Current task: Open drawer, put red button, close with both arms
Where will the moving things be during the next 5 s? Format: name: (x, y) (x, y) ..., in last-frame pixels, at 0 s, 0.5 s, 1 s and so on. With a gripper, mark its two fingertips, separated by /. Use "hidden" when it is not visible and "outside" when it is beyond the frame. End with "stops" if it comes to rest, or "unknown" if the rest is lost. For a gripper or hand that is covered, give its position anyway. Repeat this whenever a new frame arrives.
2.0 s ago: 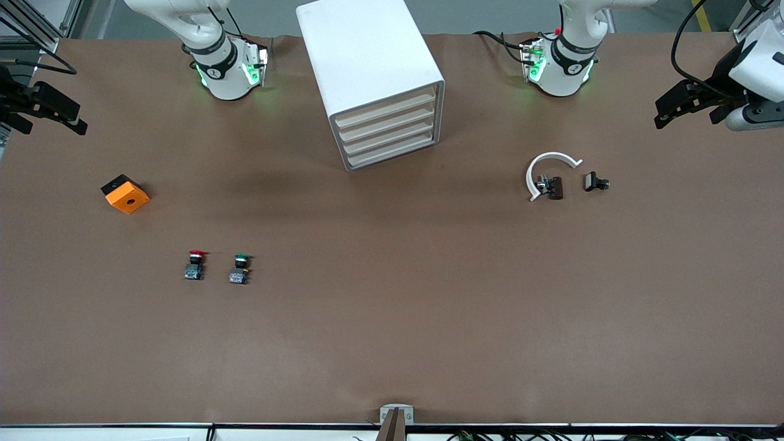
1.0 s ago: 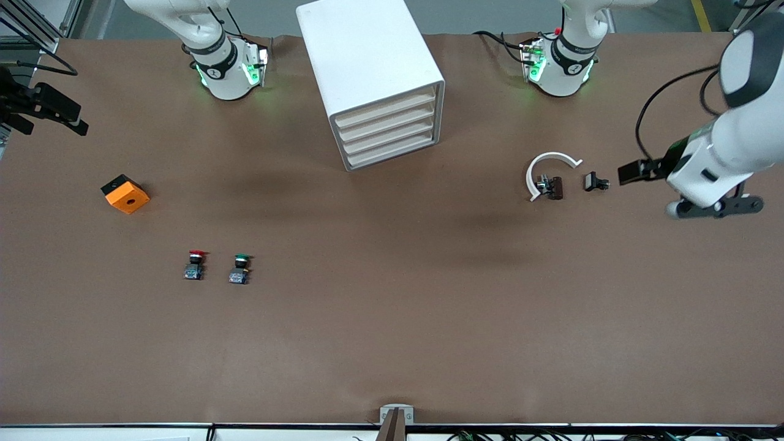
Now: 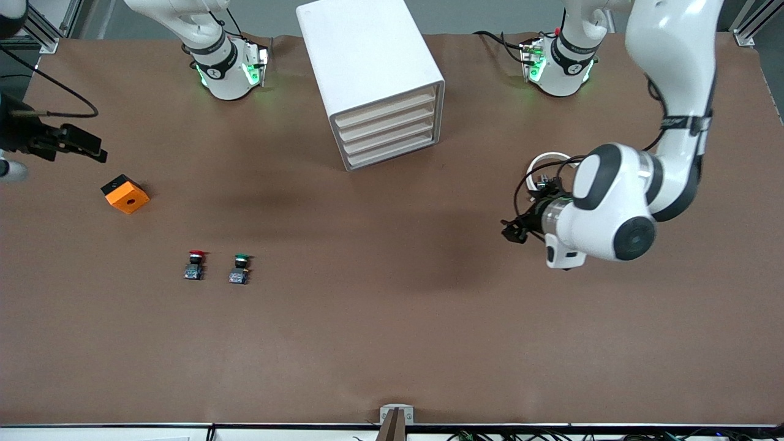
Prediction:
red push button: (195, 265) (195, 265) (195, 265) (195, 265) (195, 265) (195, 265) (195, 265) (196, 265) (200, 262) (234, 232) (268, 202)
white drawer: (372, 87) (372, 87) (372, 87) (372, 87) (372, 87) (372, 87) (376, 94) (382, 107) (388, 120) (393, 133) (399, 146)
robot's left gripper: (504, 221)/(529, 194) (471, 226)/(483, 192) (427, 194)/(433, 163) (406, 167)/(405, 143) (400, 152)/(397, 134) (396, 141)/(392, 125) (387, 125)/(385, 115) (389, 127)/(388, 124) (403, 157)/(402, 153) (412, 175)/(411, 171) (417, 192)/(415, 185)
robot's right gripper: (56, 156)/(103, 158) (74, 182)/(118, 185) (98, 223)/(134, 229) (139, 254)/(172, 258) (163, 267)/(194, 270) (172, 269)/(202, 273) (178, 269)/(209, 272) (181, 269)/(209, 272) (189, 270)/(203, 272) (186, 250)/(200, 254) (242, 209)/(256, 217)

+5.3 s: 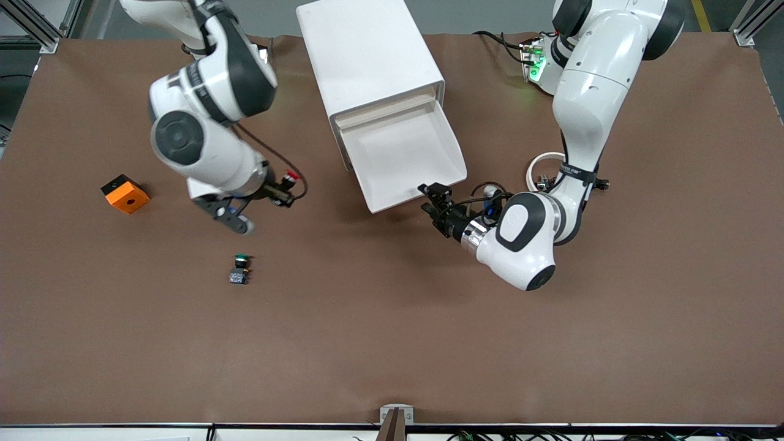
red push button: (285, 186) (349, 158) (403, 138) (423, 141) (422, 147) (421, 153) (420, 153) (420, 153) hidden hidden hidden
white drawer: (402, 153) (402, 153) (402, 153) (402, 153) (402, 153) (402, 153) (402, 153) (402, 153) (396, 145) (388, 131) (378, 104)
robot's left gripper: (423, 204)/(420, 187) (448, 230)/(448, 197) (504, 248)/(510, 209) (535, 245)/(555, 209) (553, 244)/(585, 216) (546, 248)/(585, 231) (503, 239)/(542, 228) (461, 229)/(497, 222) (421, 211)/(454, 204) (394, 188)/(426, 181) (378, 161)/(409, 154)
robot's right gripper: (278, 189)/(292, 198) (346, 156)/(358, 166) (396, 139)/(407, 149) (413, 142)/(423, 153) (410, 148)/(420, 158) (408, 154)/(418, 164) (404, 149)/(425, 170) (380, 157)/(414, 172) (283, 191)/(325, 195) (145, 205)/(189, 202) (96, 200)/(140, 200)

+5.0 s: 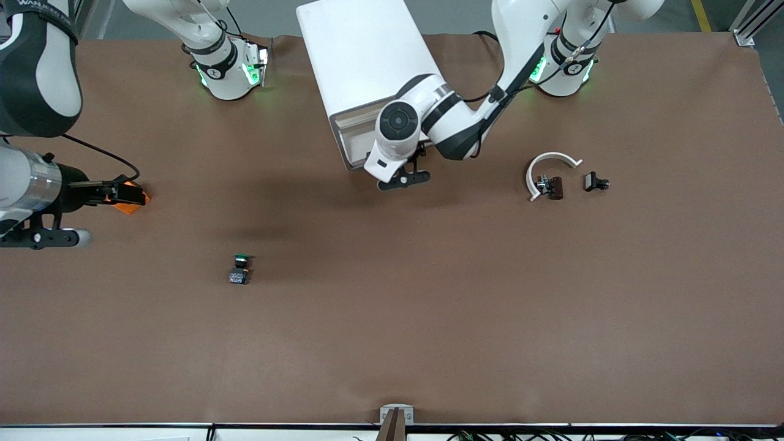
white drawer: (379, 105) (373, 90) stops
robot's left gripper: (379, 163)/(410, 156) (374, 147)/(405, 140) (380, 166)/(410, 155) (468, 241)/(499, 219) (551, 259)/(586, 237) (590, 209)/(634, 192) (651, 163)/(704, 158) (646, 129)/(698, 125) (636, 129)/(687, 126) (642, 130)/(693, 126) (645, 139)/(696, 135)
robot's right gripper: (97, 200)/(142, 200) (78, 200)/(123, 199) (75, 200)/(121, 199) (58, 199)/(105, 200) (44, 183)/(92, 185) (22, 155)/(71, 159) (18, 140)/(68, 143) (16, 131)/(68, 133) (22, 108)/(73, 109) (28, 113)/(78, 114) (29, 116)/(78, 118)

